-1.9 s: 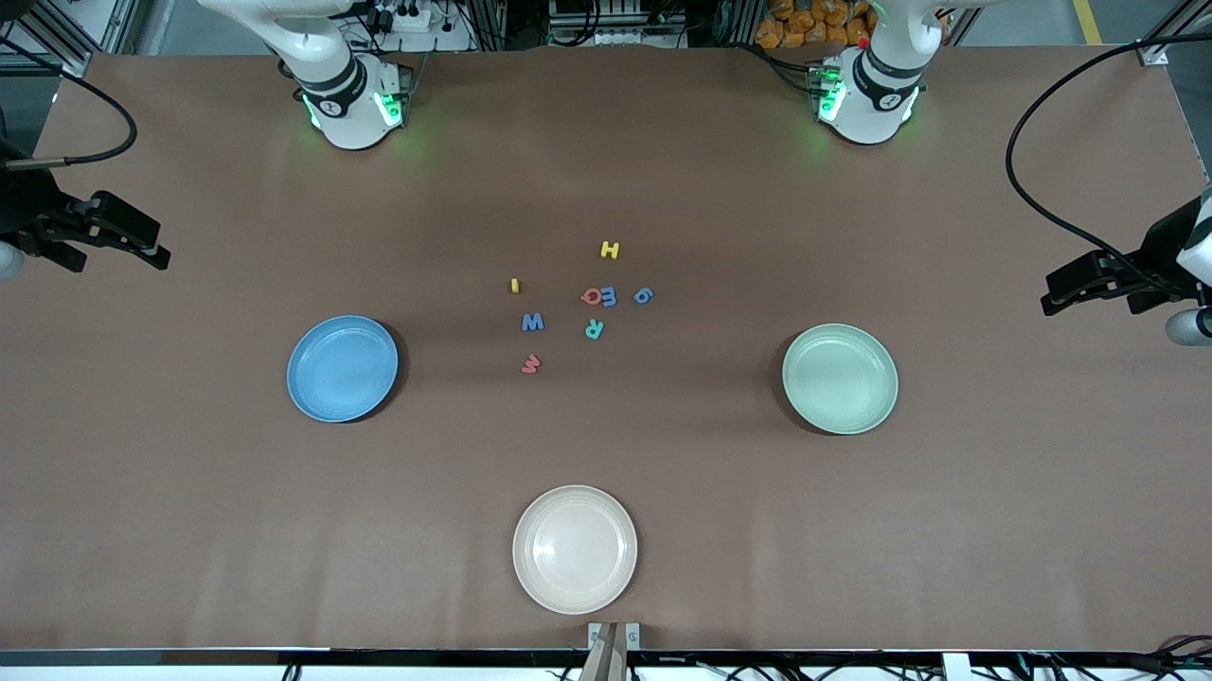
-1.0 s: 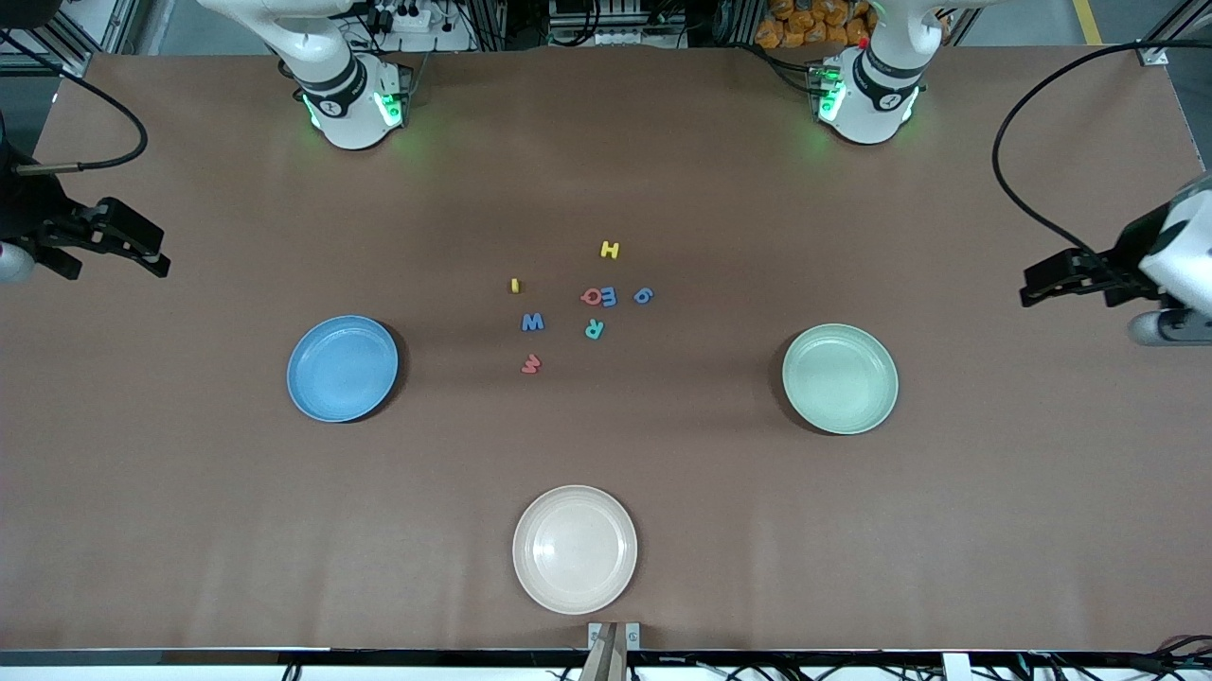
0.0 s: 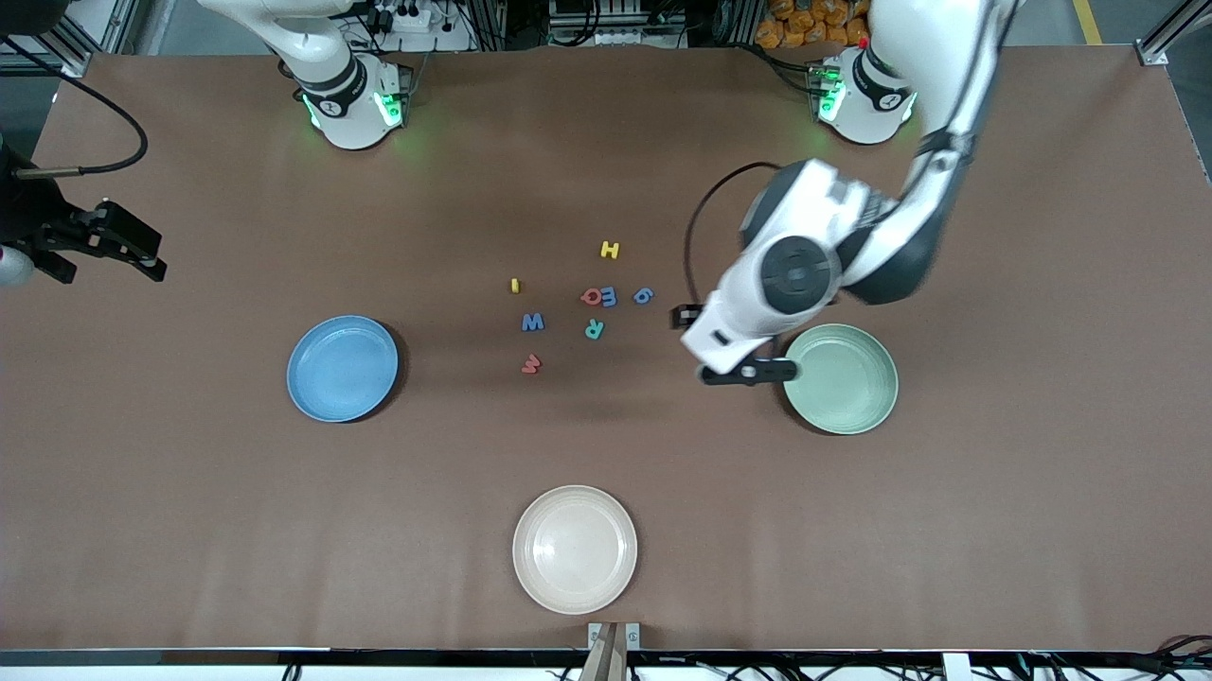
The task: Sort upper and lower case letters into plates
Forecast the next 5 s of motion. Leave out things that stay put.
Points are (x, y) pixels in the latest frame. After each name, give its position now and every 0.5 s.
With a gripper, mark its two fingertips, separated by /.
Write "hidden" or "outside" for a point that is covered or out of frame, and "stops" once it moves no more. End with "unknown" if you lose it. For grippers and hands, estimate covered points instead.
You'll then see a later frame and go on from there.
robot's left gripper: (683, 325)/(740, 321) (636, 329)/(683, 315) (602, 333)/(648, 317) (587, 353)/(636, 350) (578, 354)/(628, 357) (564, 330)/(610, 340) (572, 335)/(618, 347) (583, 336)/(616, 345) (587, 333)/(618, 340) stops

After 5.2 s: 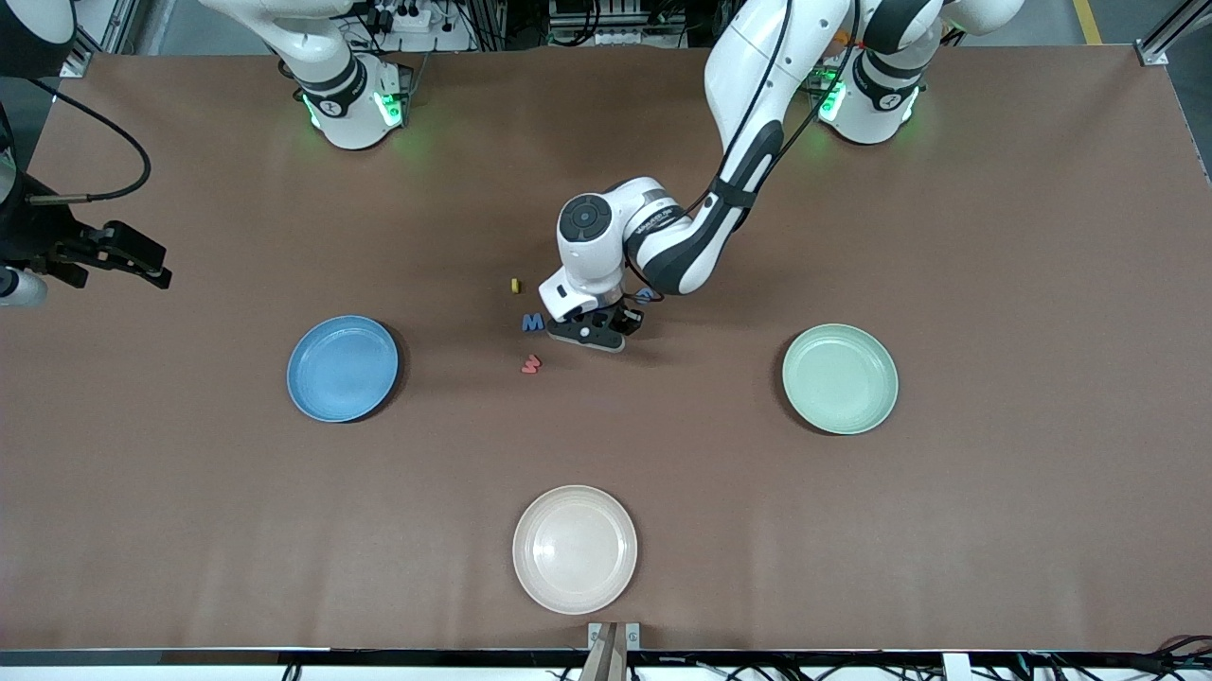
robot's left gripper: (598, 332)/(613, 335) (612, 336)/(627, 339) (684, 347)/(699, 353) (814, 354)/(830, 363) (838, 366)/(853, 376) (823, 357)/(866, 381) (799, 358)/(847, 375) (788, 356)/(837, 370) (789, 357)/(839, 370) (766, 352)/(816, 364) (762, 352)/(812, 363)
robot's right gripper: (89, 281)/(166, 282) (93, 282)/(169, 282) (106, 287)/(181, 287) (163, 309)/(234, 306) (287, 336)/(352, 336) (400, 347)/(459, 340) (477, 349)/(526, 352) (497, 360)/(536, 370) (503, 368)/(537, 380) (508, 369)/(539, 381) (521, 370)/(544, 378)

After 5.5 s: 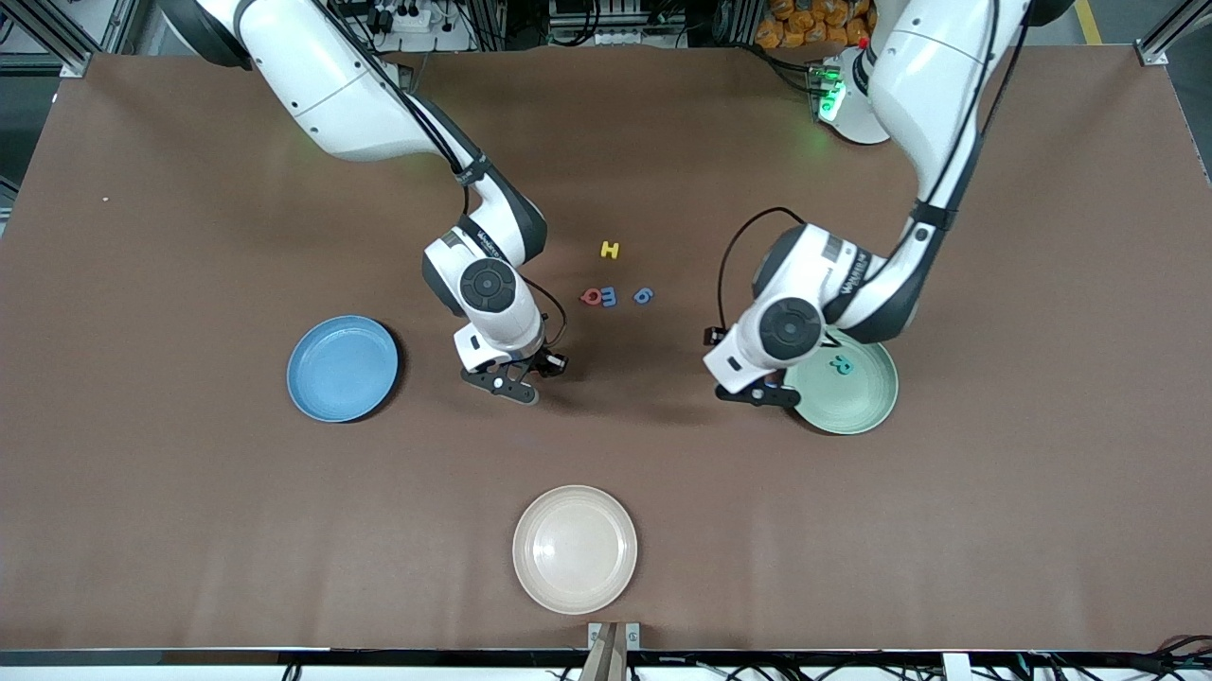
robot's left gripper: (721, 342)/(772, 346) (699, 335)/(750, 338) (619, 299)/(670, 298) (569, 269)/(618, 271) (582, 258)/(627, 269) (592, 243)/(635, 257) (588, 244)/(631, 257) (591, 248)/(624, 256) (593, 249)/(615, 253) (594, 250)/(612, 253) (617, 255)/(633, 258)
robot's right gripper: (530, 368)/(543, 372) (468, 373)/(483, 378) (341, 372)/(357, 374) (326, 374)/(345, 376) (271, 365)/(326, 373) (210, 311)/(274, 320) (181, 280)/(251, 287) (172, 267)/(244, 272) (178, 269)/(249, 273) stops

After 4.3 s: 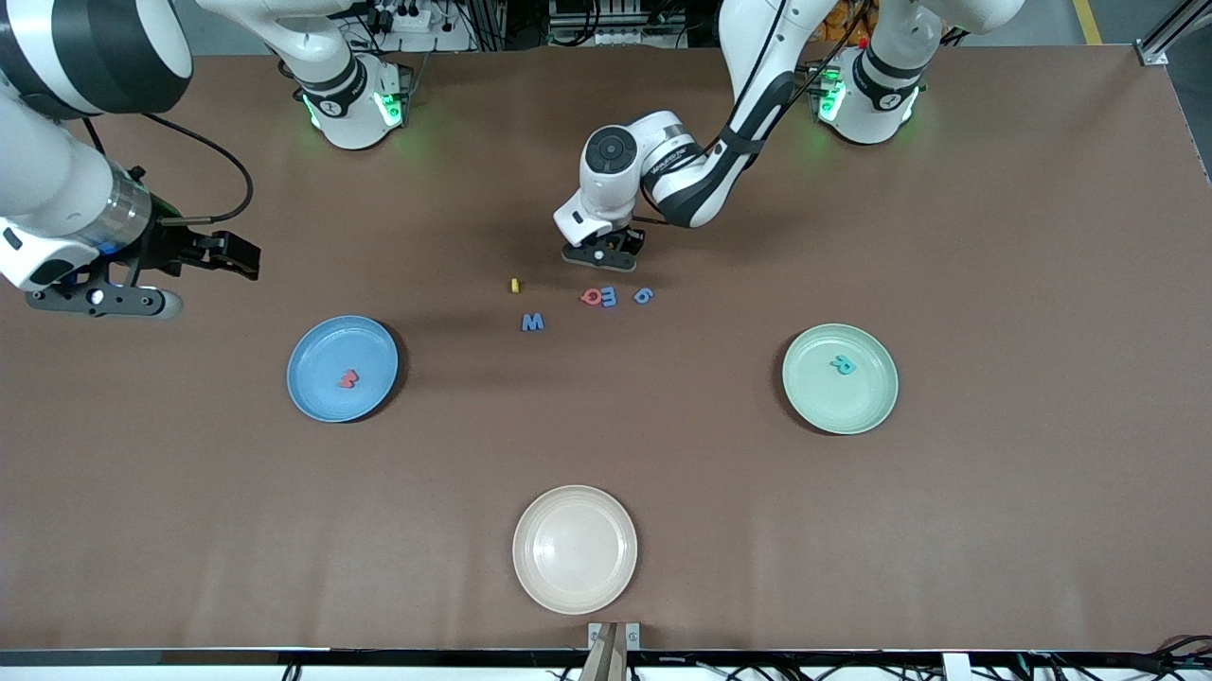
robot's left gripper: (594, 249)/(612, 253) (605, 251)/(621, 253) (639, 260)/(656, 265) (741, 301)/(757, 310) (794, 333)/(808, 344) (800, 342)/(814, 354) (804, 343)/(818, 356) (814, 349)/(827, 361) (811, 348)/(824, 360) (808, 348)/(821, 361) (799, 344)/(821, 366)
robot's right gripper: (182, 269)/(253, 272) (185, 269)/(256, 272) (186, 270)/(257, 273) (191, 271)/(263, 273) (286, 287)/(356, 277) (374, 295)/(436, 278) (439, 308)/(493, 288) (473, 298)/(520, 282) (488, 286)/(530, 278) (496, 287)/(533, 281) (499, 287)/(530, 282)

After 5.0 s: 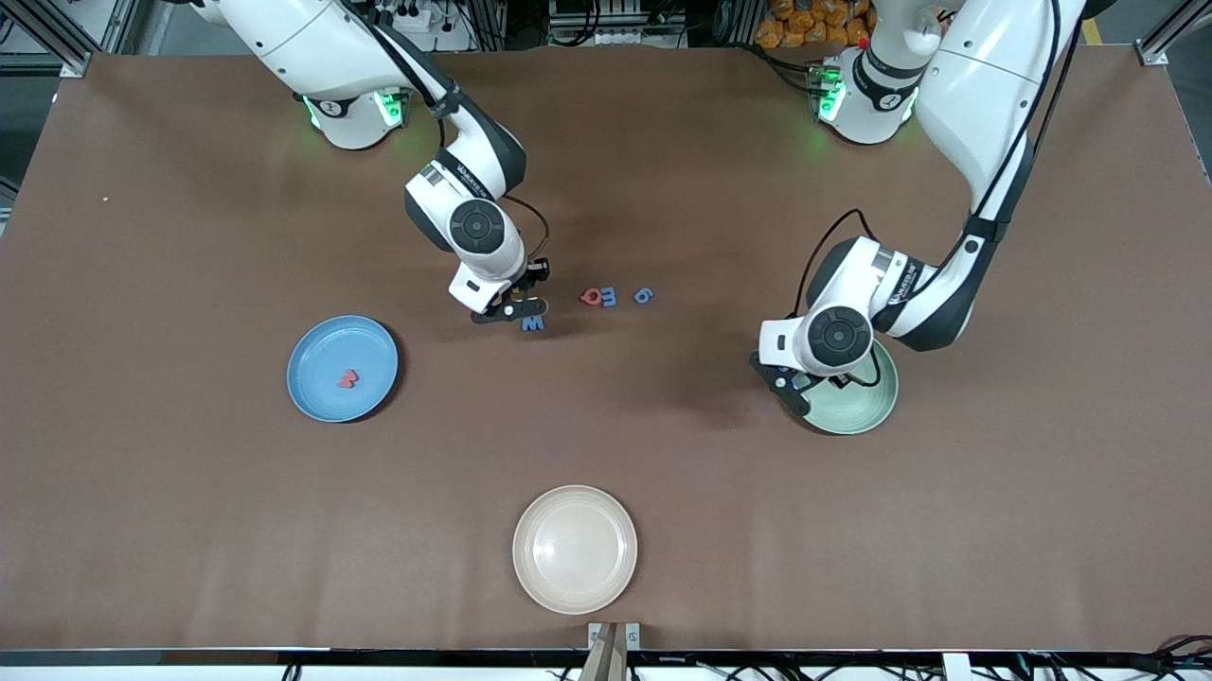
robot's left gripper: (797, 342)/(821, 367) (750, 332)/(790, 362) (702, 325)/(751, 339) (617, 304)/(669, 301) (549, 311)/(596, 299) (516, 330)/(563, 322) (516, 333)/(562, 328) (512, 319)/(553, 315) (521, 330)/(555, 326) stops
robot's right gripper: (499, 287)/(529, 282) (503, 286)/(522, 283) (504, 285)/(509, 284) (439, 270)/(445, 269) (337, 267)/(343, 266) (295, 278)/(301, 277) (313, 316)/(319, 315) (310, 336)/(332, 331) (275, 339)/(332, 329) (252, 307)/(316, 300) (209, 276)/(279, 271)

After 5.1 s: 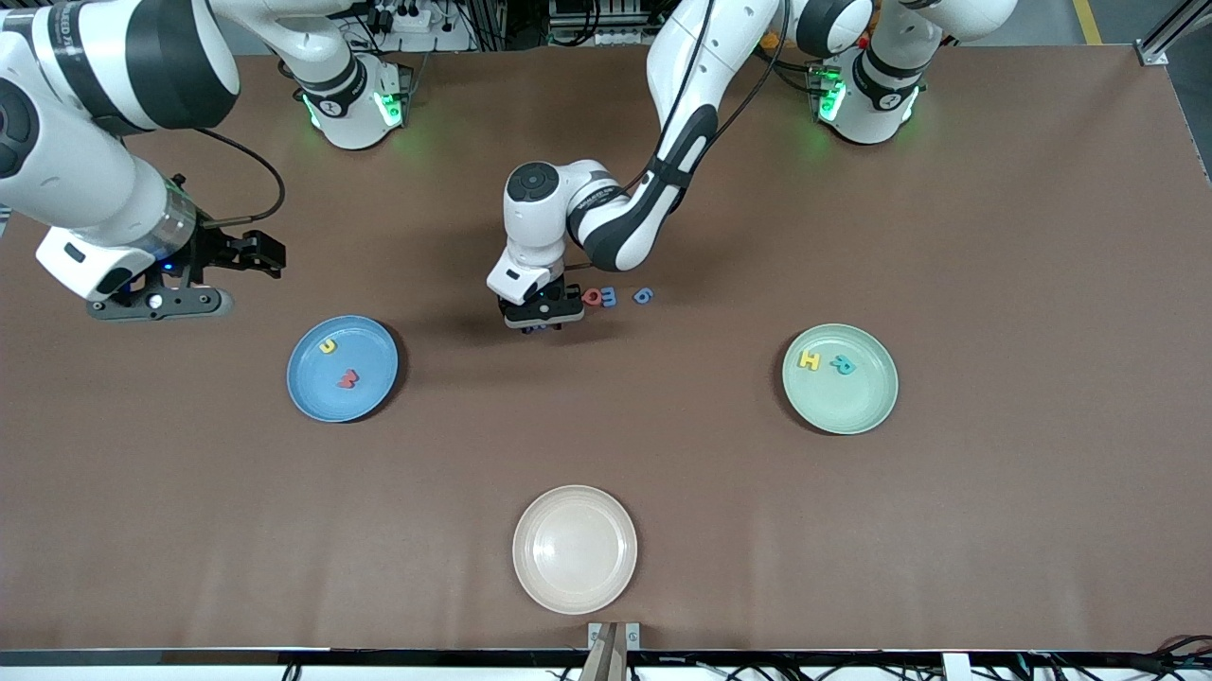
blue letter M: (532, 322) (532, 322) hidden hidden hidden hidden hidden hidden hidden hidden (729, 354)
robot's left gripper: (523, 328)/(554, 324) (522, 328)/(553, 324) (518, 331)/(550, 328) (521, 335)/(552, 331) (522, 334)/(547, 331) (522, 334)/(544, 331) (534, 339)/(556, 336) (546, 342)/(570, 340) (601, 354)/(624, 359) (666, 351)/(685, 363) (737, 358)/(756, 374)
robot's right gripper: (204, 276)/(275, 271) (195, 276)/(266, 273) (184, 278)/(255, 275) (186, 278)/(257, 275) (183, 278)/(254, 276) (182, 278)/(253, 277) (183, 279)/(253, 277) (184, 279)/(254, 277) (200, 278)/(268, 275) (228, 284)/(296, 278) (299, 297)/(367, 286)

